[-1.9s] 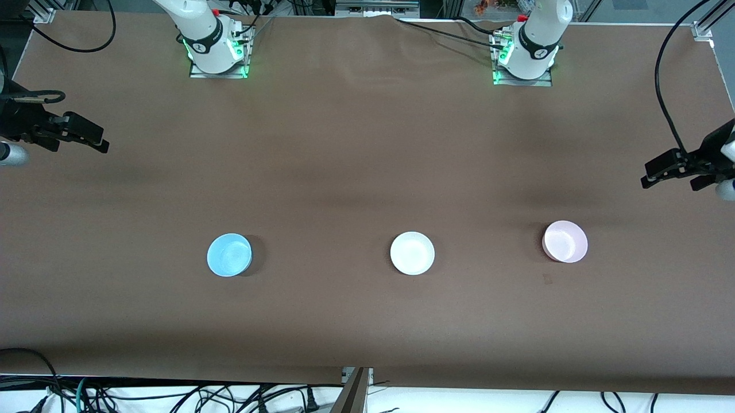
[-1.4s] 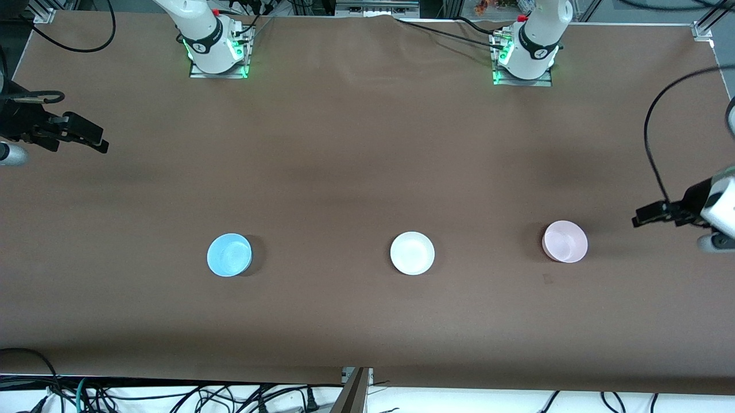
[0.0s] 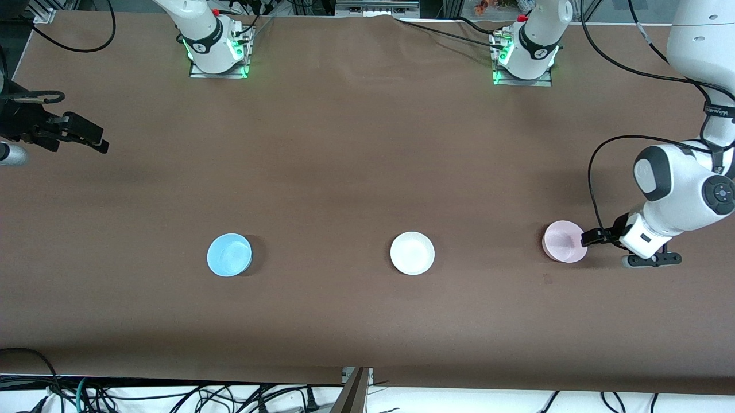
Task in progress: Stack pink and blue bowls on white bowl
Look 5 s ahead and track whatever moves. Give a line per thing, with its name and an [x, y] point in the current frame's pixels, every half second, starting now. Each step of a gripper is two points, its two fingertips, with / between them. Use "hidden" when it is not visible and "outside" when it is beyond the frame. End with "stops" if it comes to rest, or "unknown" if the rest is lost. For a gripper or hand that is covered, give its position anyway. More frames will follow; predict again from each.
robot's left gripper: [584, 244]/[613, 242] [575, 241]/[603, 239] [575, 241]/[598, 240] [573, 243]/[592, 242] [574, 243]/[590, 242] [577, 243]/[592, 242] [577, 242]/[590, 241] [577, 241]/[589, 241] [579, 241]/[587, 241] stops
robot's right gripper: [59, 147]/[104, 149] [59, 147]/[104, 149] [59, 147]/[104, 149] [59, 147]/[104, 148] [63, 137]/[109, 138] [69, 136]/[115, 136] stops

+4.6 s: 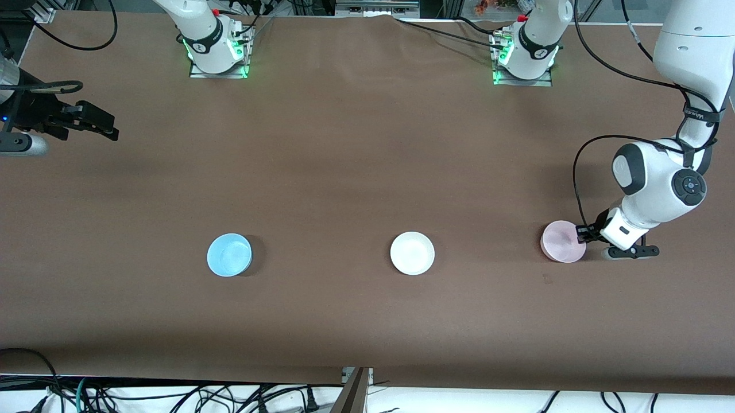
pink bowl: [564, 242] [563, 241] [552, 247] [529, 256] [479, 254] [445, 245] [429, 242] [417, 248] [415, 251] stops
robot's left gripper: [579, 241]/[584, 241] [581, 241]/[582, 241] [581, 245]/[581, 245] [548, 253]/[549, 253] [498, 248]/[499, 248] [461, 237]/[462, 237] [445, 233]/[446, 233] [434, 238]/[435, 238] [432, 242]/[433, 241] stops

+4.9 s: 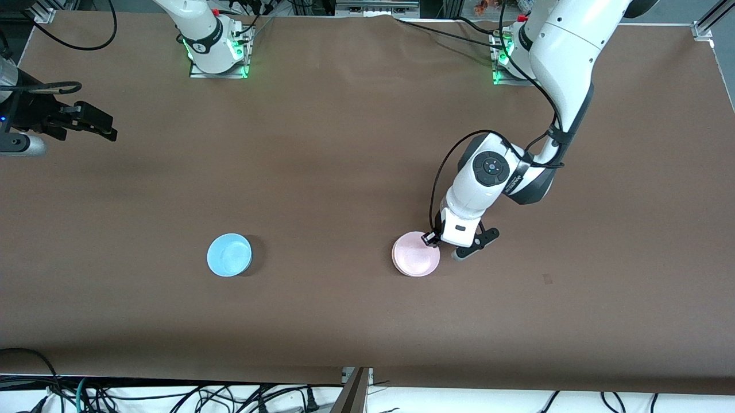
robot's left gripper: [433, 244]/[433, 244] [429, 248]/[431, 247] [428, 250]/[433, 248] [433, 250]/[433, 250] [429, 258]/[440, 251] [456, 273]/[467, 265] [545, 278]/[554, 274] [644, 257]/[654, 255] [668, 250]/[678, 250] [672, 243]/[683, 242] [707, 201]/[721, 200]
robot's right gripper: [67, 136]/[113, 136] [67, 136]/[113, 136] [67, 136]/[113, 137] [65, 136]/[111, 137] [63, 137]/[109, 138] [63, 137]/[109, 138] [63, 138]/[109, 139] [68, 146]/[113, 148] [111, 175]/[150, 176] [129, 203]/[165, 204] [164, 238]/[196, 239]

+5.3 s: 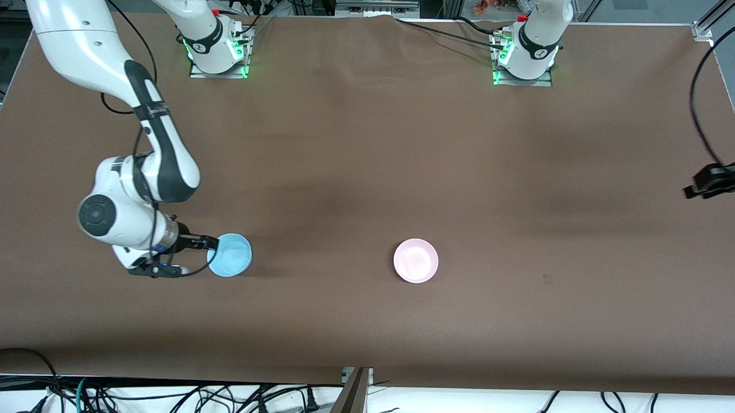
blue bowl: [230, 255] [230, 255] [230, 255] [230, 255] [246, 255] [290, 250] [367, 233] [396, 241] [407, 245] [415, 251] [416, 256]
robot's left gripper: [688, 194]/[704, 193] [651, 206]/[677, 207] [627, 211]/[671, 209] [634, 213]/[678, 210] [634, 217]/[677, 214] [637, 219]/[680, 216] stops
robot's right gripper: [182, 244]/[212, 247] [190, 246]/[216, 249] [189, 250]/[214, 253] [203, 251]/[216, 253] [214, 256]/[215, 256] [268, 249]/[269, 249] [349, 226]/[350, 226] [378, 235]/[379, 235] [386, 239]/[387, 240] [395, 246]/[396, 247] [397, 252]/[397, 252]

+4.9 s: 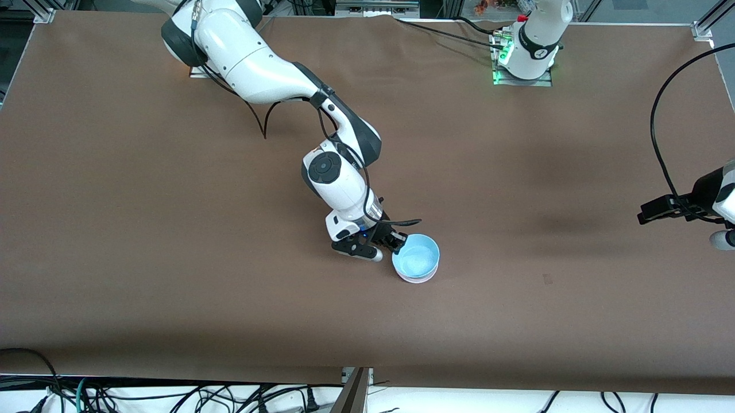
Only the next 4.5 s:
robot's left gripper: [641, 219]/[683, 216] [640, 220]/[683, 216] [640, 220]/[683, 216] [641, 220]/[683, 216] [644, 220]/[687, 216] [647, 220]/[689, 216] [646, 220]/[688, 216] [639, 222]/[680, 218] [615, 225]/[655, 221] [612, 224]/[652, 221]
robot's right gripper: [396, 252]/[397, 252] [396, 252]/[397, 252] [395, 251]/[395, 252] [393, 248]/[394, 248] [389, 246]/[391, 246] [375, 239]/[398, 245] [324, 236]/[358, 248] [205, 217]/[245, 228] [127, 171]/[170, 176] [100, 128]/[143, 130]

